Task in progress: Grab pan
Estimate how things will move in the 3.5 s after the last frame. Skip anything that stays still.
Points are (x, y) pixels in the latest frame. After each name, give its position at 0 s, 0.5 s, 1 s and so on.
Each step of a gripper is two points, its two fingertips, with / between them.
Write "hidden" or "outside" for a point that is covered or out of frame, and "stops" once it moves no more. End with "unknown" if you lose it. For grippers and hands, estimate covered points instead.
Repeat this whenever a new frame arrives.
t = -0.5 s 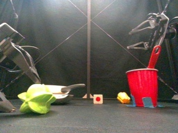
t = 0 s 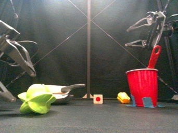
left gripper: (35, 76)/(15, 100) (46, 56)/(35, 74) (55, 39)/(50, 52) (54, 34)/(51, 44) (48, 39)/(45, 47) (47, 40)/(45, 48) (47, 41)/(44, 49) (46, 42)/(44, 50)
right gripper: (127, 31)/(125, 45) (111, 39)/(113, 52) (96, 47)/(102, 60) (83, 62)/(92, 71) (73, 68)/(84, 77) (70, 76)/(82, 84) (67, 85)/(80, 92) (65, 89)/(79, 96)

